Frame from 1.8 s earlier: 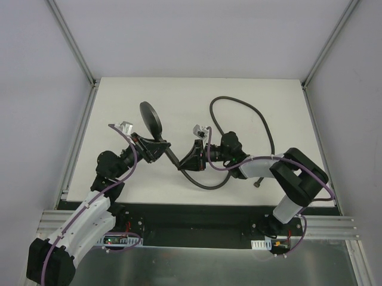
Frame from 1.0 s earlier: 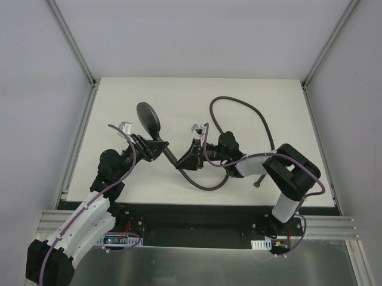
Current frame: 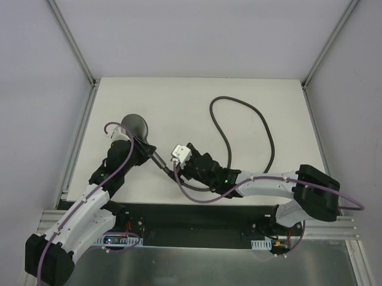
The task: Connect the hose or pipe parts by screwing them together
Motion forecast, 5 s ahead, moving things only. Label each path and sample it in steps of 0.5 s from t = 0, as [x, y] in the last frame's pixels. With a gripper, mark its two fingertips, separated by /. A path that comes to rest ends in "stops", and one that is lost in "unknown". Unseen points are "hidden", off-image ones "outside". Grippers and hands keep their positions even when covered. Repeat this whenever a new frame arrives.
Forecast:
grey shower head: [142, 137] [140, 136] [138, 137] [137, 136] [142, 136] [146, 132] [149, 132] [151, 138] [147, 139] [144, 137] [142, 138]
robot's left gripper: [150, 149]/[154, 146] [150, 148]/[153, 145] [149, 149]/[153, 146] [150, 149]/[153, 146] [157, 147]/[159, 146] [160, 142]/[162, 142] [162, 145]/[165, 145] [162, 148]/[165, 148] [156, 152]/[160, 150] [152, 149]/[156, 146] [151, 150]/[155, 147]
robot's right gripper: [169, 172]/[180, 154] [165, 178]/[175, 161] [165, 172]/[170, 163] [167, 168]/[169, 164] [170, 169]/[172, 166] [170, 166]/[171, 164] [171, 171]/[172, 169] [171, 169]/[172, 164] [176, 169]/[181, 161] [168, 178]/[180, 162] [169, 172]/[173, 166]

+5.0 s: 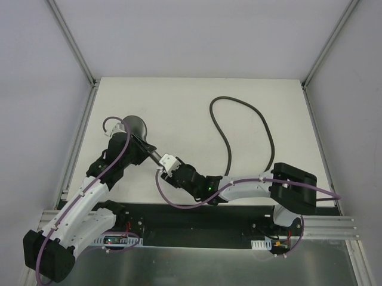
robot's left gripper: [151, 150]/[155, 147] [153, 150]/[156, 147] [158, 151]/[161, 150] [155, 152]/[157, 149] [152, 152]/[155, 148] [152, 153]/[155, 148] [156, 149]/[159, 145] [160, 150]/[162, 148] [155, 149]/[158, 145] [153, 153]/[156, 148] [152, 150]/[154, 146]
robot's right gripper: [169, 172]/[174, 165] [172, 170]/[173, 167] [174, 173]/[176, 170] [171, 179]/[180, 163] [170, 173]/[177, 160] [170, 167]/[171, 164] [174, 163]/[175, 160] [176, 167]/[178, 164] [167, 179]/[177, 160] [167, 172]/[172, 160] [169, 163]/[171, 160]

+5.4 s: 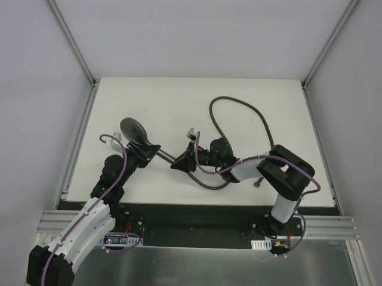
robot's right gripper: [171, 165]/[172, 162] [176, 167]/[184, 154] [171, 177]/[179, 158] [169, 164]/[170, 161] [170, 163]/[172, 160] [173, 169]/[177, 161] [166, 177]/[177, 157] [169, 169]/[172, 163] [171, 166]/[173, 162] [176, 171]/[177, 169] [169, 177]/[178, 158]

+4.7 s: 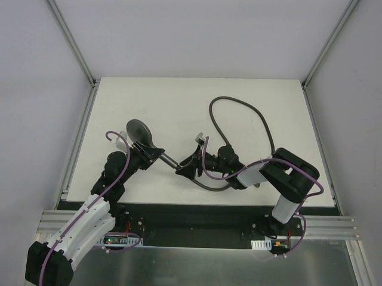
grey shower head: [146, 141] [144, 136] [141, 136] [142, 135] [147, 136] [140, 133] [137, 134] [134, 133] [140, 133] [143, 132] [136, 130]
robot's left gripper: [160, 151]/[162, 148] [155, 147]/[158, 144] [153, 150]/[156, 145] [156, 146]/[158, 143] [161, 147]/[164, 145] [150, 143]/[154, 139] [148, 148]/[151, 143] [147, 146]/[150, 142] [155, 144]/[157, 142] [155, 143]/[158, 141] [147, 142]/[151, 138]
robot's right gripper: [176, 171]/[180, 164] [168, 177]/[177, 157] [170, 164]/[172, 160] [172, 161]/[174, 158] [174, 166]/[176, 162] [166, 175]/[177, 154] [165, 167]/[170, 155] [166, 160]/[167, 156] [170, 162]/[171, 159] [172, 163]/[177, 154] [165, 174]/[174, 155]

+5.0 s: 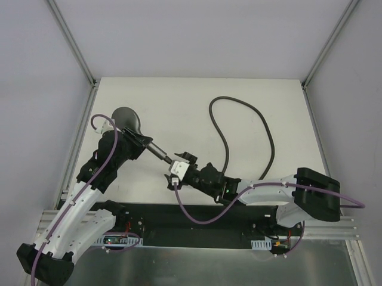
grey shower head: [135, 130] [133, 136] [136, 135] [139, 133] [140, 133] [137, 137] [137, 134] [142, 137] [137, 130] [134, 134] [133, 135]
robot's left gripper: [147, 142]/[151, 138] [145, 148]/[148, 144] [151, 145]/[154, 142] [157, 147]/[160, 145] [150, 142]/[154, 138] [148, 149]/[151, 145] [151, 145]/[154, 141] [156, 146]/[158, 144] [148, 141]/[151, 137] [145, 147]/[148, 143] [144, 147]/[147, 143]
robot's right gripper: [165, 174]/[174, 155] [164, 163]/[166, 160] [168, 161]/[170, 158] [170, 166]/[175, 159] [163, 174]/[174, 153] [165, 164]/[167, 158] [168, 160]/[170, 156] [170, 165]/[171, 161] [165, 172]/[176, 152] [162, 168]/[166, 157] [163, 160]/[165, 158]

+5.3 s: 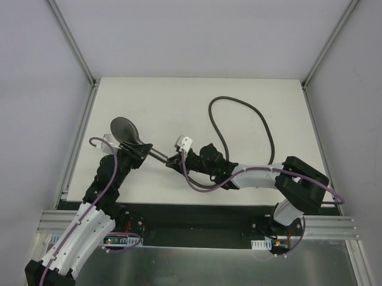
grey shower head: [133, 136] [138, 137] [136, 134] [132, 135] [136, 136] [139, 137] [138, 134] [133, 133] [133, 137] [138, 138] [141, 138]
robot's left gripper: [148, 147]/[151, 144] [154, 150]/[156, 148] [145, 144]/[149, 140] [143, 148]/[147, 144] [141, 147]/[144, 143] [154, 149]/[156, 148] [151, 146]/[154, 143] [144, 145]/[148, 141] [144, 148]/[147, 143] [151, 149]/[153, 147] [152, 145]/[154, 142]
robot's right gripper: [167, 162]/[168, 160] [168, 169]/[171, 164] [163, 175]/[172, 157] [160, 166]/[162, 161] [159, 163]/[161, 159] [169, 168]/[170, 165] [165, 169]/[174, 153] [159, 170]/[164, 160] [163, 163]/[165, 159] [167, 167]/[168, 165] [168, 167]/[176, 155]

